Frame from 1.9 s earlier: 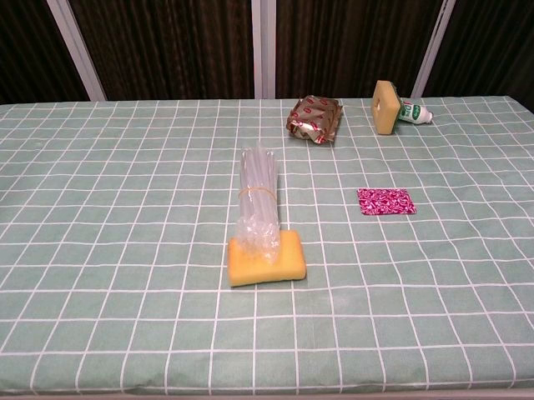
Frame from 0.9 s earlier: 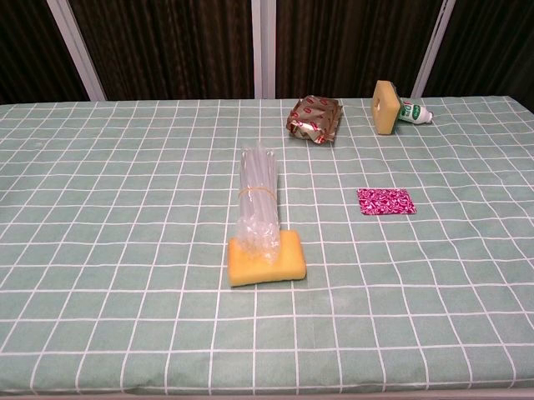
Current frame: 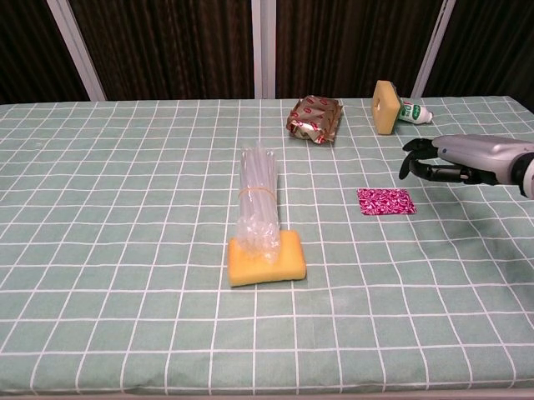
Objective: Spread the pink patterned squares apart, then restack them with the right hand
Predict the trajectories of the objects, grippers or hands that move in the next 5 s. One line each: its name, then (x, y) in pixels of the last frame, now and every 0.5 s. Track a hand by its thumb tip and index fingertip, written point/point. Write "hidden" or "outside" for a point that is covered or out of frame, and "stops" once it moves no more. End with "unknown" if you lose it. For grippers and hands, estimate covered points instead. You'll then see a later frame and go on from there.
pink patterned card: (386, 202) (386, 202) (395, 209) (404, 237) (408, 248) stops
pink patterned card: (386, 202) (386, 202) (390, 207) (394, 214) (395, 217) (396, 217) (402, 217) (411, 218) (420, 221) (445, 226) (445, 226)
right robot hand: (411, 163)/(401, 177) (387, 177)/(381, 192) (393, 189)/(386, 202) (404, 216)/(394, 227) (397, 213)/(388, 224) (394, 204)/(387, 215) (419, 208)/(412, 219) (418, 203)/(409, 213) (409, 207)/(400, 217) (456, 212)/(448, 221) (464, 198)/(451, 208)

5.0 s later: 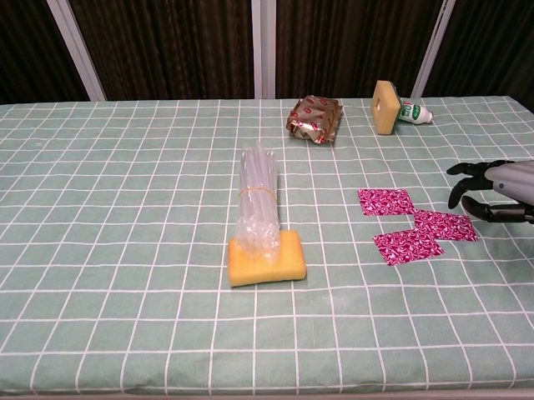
pink patterned card: (408, 248) (408, 248) (399, 247) (393, 247) stops
pink patterned card: (386, 202) (386, 202) (386, 202) (386, 202) (386, 202) (386, 202) (386, 202) (384, 201) (379, 194) (374, 189) (386, 232)
right robot hand: (464, 198)/(451, 208) (453, 217)/(441, 226) (442, 238)/(430, 243) (431, 207)/(419, 211) (381, 208)/(372, 179) (390, 212)/(377, 182) (390, 217)/(375, 188) (388, 216)/(374, 187) (384, 208)/(372, 180) (380, 202)/(369, 175) (394, 246)/(377, 216)

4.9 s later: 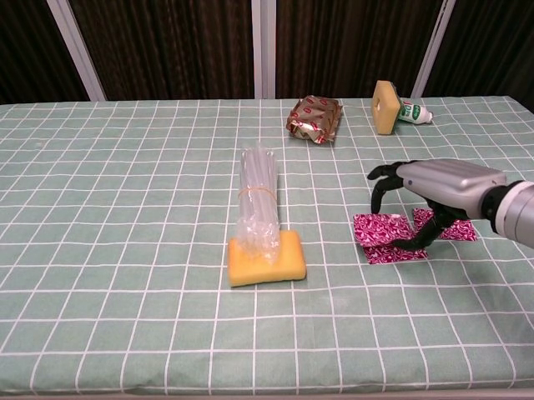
pink patterned card: (445, 226) (445, 226) (445, 226) (445, 226) (445, 226) (445, 226) (441, 223) (442, 223) (430, 210) (405, 224) (390, 241)
pink patterned card: (384, 230) (394, 242) (392, 244) stops
right robot hand: (392, 243)/(375, 213) (404, 255)/(385, 225) (402, 258)/(381, 226) (405, 255)/(382, 220) (427, 246)/(406, 208) (449, 241)/(434, 206) (444, 241)/(431, 207) (442, 240)/(431, 208) (433, 226)/(421, 196) (413, 237)/(394, 209) (396, 253)/(376, 225)

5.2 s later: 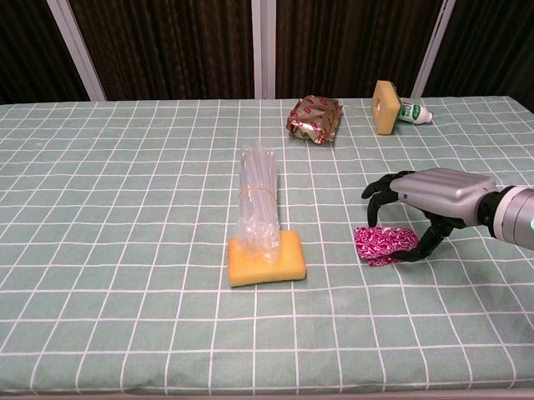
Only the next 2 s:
right robot hand: (391, 255)/(372, 226) (396, 258)/(374, 227) (400, 260)/(377, 227) (422, 221)/(399, 177) outside

